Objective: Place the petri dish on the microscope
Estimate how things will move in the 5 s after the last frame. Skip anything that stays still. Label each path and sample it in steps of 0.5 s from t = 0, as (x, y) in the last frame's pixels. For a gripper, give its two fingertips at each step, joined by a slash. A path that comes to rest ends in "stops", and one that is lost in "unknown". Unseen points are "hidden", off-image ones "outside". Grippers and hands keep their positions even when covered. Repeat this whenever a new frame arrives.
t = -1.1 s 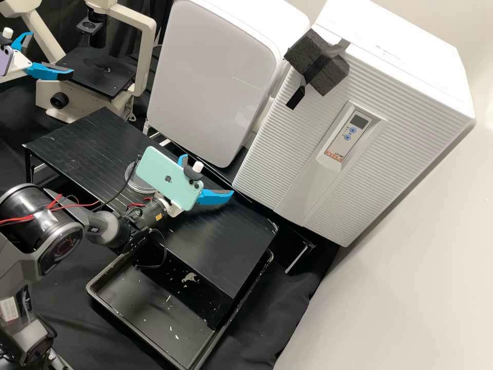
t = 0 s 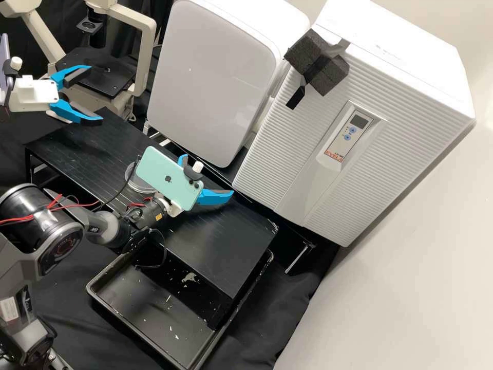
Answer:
clear petri dish: (143, 177) (143, 177) (143, 177) (143, 177) (143, 177) (143, 177) (143, 176) (142, 172) (131, 156) (107, 109) (88, 74)
left gripper: (91, 67)/(102, 119) (126, 114)/(124, 164) (140, 141)/(133, 186) (147, 147)/(141, 193) (152, 152)/(145, 197) (152, 153)/(145, 197) (153, 156)/(148, 192) (151, 155)/(149, 187) (140, 140)/(138, 172) (106, 92)/(117, 121) (80, 59)/(103, 84)

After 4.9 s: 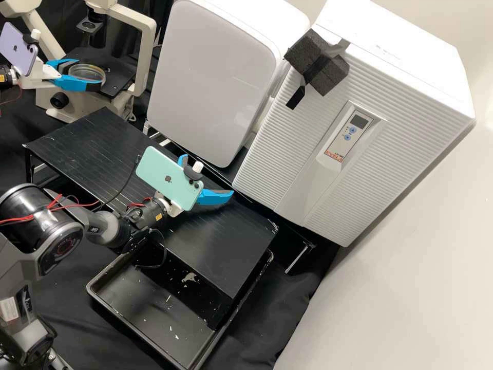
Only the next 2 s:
clear petri dish: (87, 76) (91, 69) (95, 63) stops
left gripper: (79, 60)/(102, 85) (82, 54)/(106, 79) (85, 49)/(111, 74) (82, 49)/(112, 77) (48, 59)/(88, 89)

